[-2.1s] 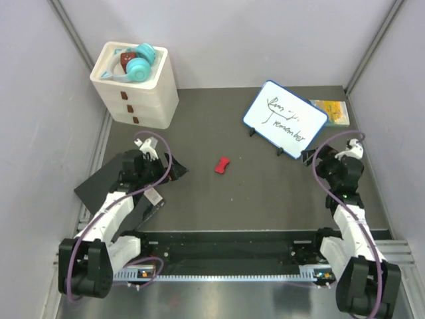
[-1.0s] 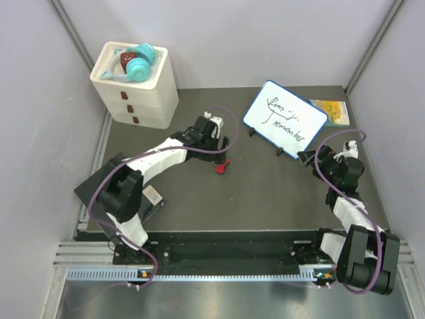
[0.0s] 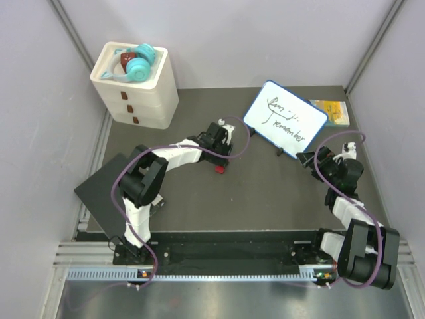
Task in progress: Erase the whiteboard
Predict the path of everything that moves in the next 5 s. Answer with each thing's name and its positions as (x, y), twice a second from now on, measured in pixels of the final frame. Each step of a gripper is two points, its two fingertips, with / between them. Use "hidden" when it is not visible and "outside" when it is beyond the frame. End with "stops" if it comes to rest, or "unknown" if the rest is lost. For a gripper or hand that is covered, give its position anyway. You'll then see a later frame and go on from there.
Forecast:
red bone-shaped eraser: (222, 165) (222, 164) (234, 143) (251, 127) (256, 123) (262, 116) (263, 115) (263, 114) (264, 115) (264, 116) (271, 119)
robot's left gripper: (220, 162)/(227, 165) (222, 162)/(225, 163) (236, 140)/(239, 141) (251, 123)/(254, 124) (253, 119)/(256, 120) (261, 111)/(264, 112) (261, 111)/(264, 111) (260, 110)/(264, 110) (261, 112)/(264, 112) (261, 112)/(264, 112) (267, 117)/(270, 118)
robot's right gripper: (299, 153)/(310, 163) (298, 153)/(310, 162) (298, 153)/(304, 160) (301, 155)/(305, 162) (304, 149)/(307, 155) (297, 147)/(300, 153) (296, 150)/(298, 153) (295, 152)/(295, 154) (293, 154)/(293, 155) (288, 157)/(289, 158) (287, 159)/(287, 160)

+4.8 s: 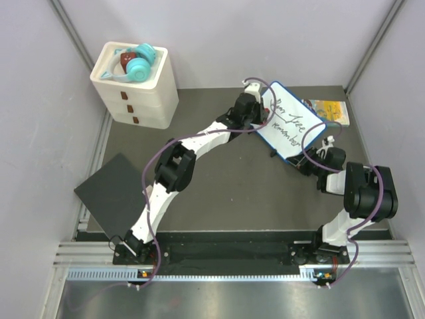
red bone-shaped eraser: (266, 116) (282, 127) (300, 139) (300, 141) (291, 137) (285, 128) (278, 119) (280, 115) (302, 129) (295, 114) (267, 101)
robot's left gripper: (262, 114)/(266, 114) (276, 122)/(279, 124) (303, 139)/(305, 142) (302, 139)/(304, 142) (287, 132)/(289, 134) (288, 127)/(291, 130) (258, 110)/(261, 110) (276, 110)/(278, 112) (311, 129)/(313, 132) (291, 108)/(294, 110) (268, 97)/(270, 99)

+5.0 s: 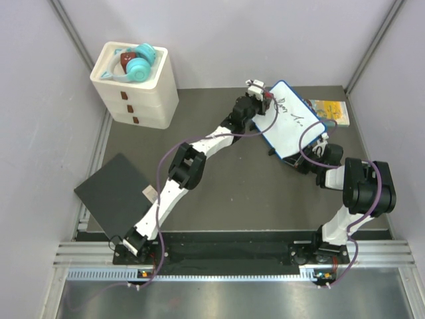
red bone-shaped eraser: (267, 101) (270, 99) (272, 99) (280, 106) (294, 115) (305, 128) (297, 111) (295, 108) (303, 110) (281, 100) (298, 110)
robot's left gripper: (266, 97)/(269, 99) (292, 105)/(295, 107) (264, 94)/(267, 95) (283, 105)/(285, 107) (291, 114)/(292, 117) (306, 129)/(306, 132) (298, 110)/(300, 114) (288, 103)/(290, 106) (309, 113)/(311, 116) (275, 97)/(278, 99) (296, 107)/(298, 109)

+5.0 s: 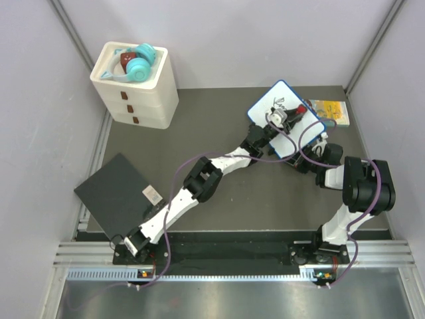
red bone-shaped eraser: (300, 111) (285, 118) (263, 89) (262, 95) (260, 103) (257, 102) (256, 99) stops
blue-framed whiteboard: (286, 120) (285, 118) (284, 118) (277, 121) (274, 122) (272, 121) stops
robot's left gripper: (299, 109)/(301, 111) (285, 116)/(288, 119) (259, 85)/(262, 88) (259, 94)/(262, 97) (255, 102)/(257, 105) (253, 101)/(255, 103) (255, 96)/(257, 99) (251, 98)/(253, 101) stops
robot's right gripper: (282, 159)/(283, 159) (282, 158)/(283, 158) (281, 158)/(282, 158) (277, 162)/(277, 162) (268, 173)/(268, 173) (265, 180)/(265, 180) (273, 177)/(280, 179) (290, 164)/(300, 167) (285, 160)/(292, 163) (278, 158)/(283, 162) (273, 157)/(277, 160)

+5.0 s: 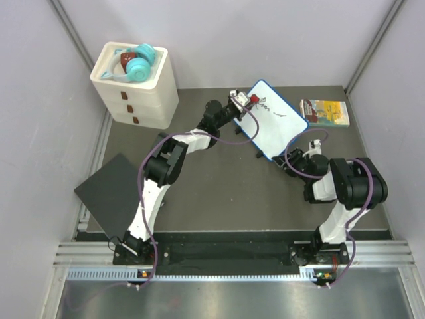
red bone-shaped eraser: (253, 100) (252, 99) (252, 97) (252, 97) (252, 97) (253, 97) (262, 95) (275, 106) (270, 104) (259, 95) (260, 101)
robot's left gripper: (251, 99)/(253, 101) (250, 98)/(252, 100) (250, 96)/(252, 98) (250, 96)/(252, 98) (250, 96)/(253, 98) (251, 95)/(253, 98) (259, 92)/(261, 95) (274, 100)/(275, 104) (272, 107)/(273, 111) (254, 91)/(256, 93) (259, 99)/(261, 102)
robot's right gripper: (273, 157)/(277, 160) (270, 153)/(272, 155) (267, 152)/(267, 152) (264, 149)/(264, 149) (265, 151)/(265, 151) (263, 156)/(263, 156) stops

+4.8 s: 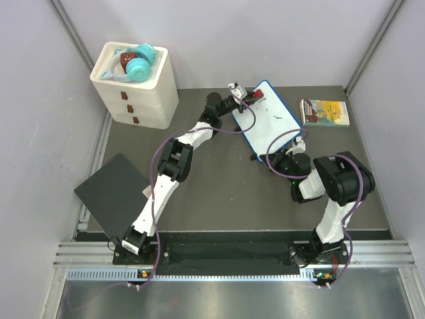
red bone-shaped eraser: (258, 95) (265, 111) (287, 113) (296, 114) (290, 115) (287, 112) (274, 104) (260, 96) (263, 93) (268, 90) (258, 88)
robot's left gripper: (257, 95)/(258, 98) (265, 110)/(265, 114) (298, 120)/(298, 124) (281, 103)/(282, 106) (271, 101)/(273, 104) (288, 113)/(289, 117) (275, 103)/(277, 106) (255, 92)/(257, 95) (260, 91)/(263, 93) (267, 88)/(269, 90) (253, 87)/(256, 89)

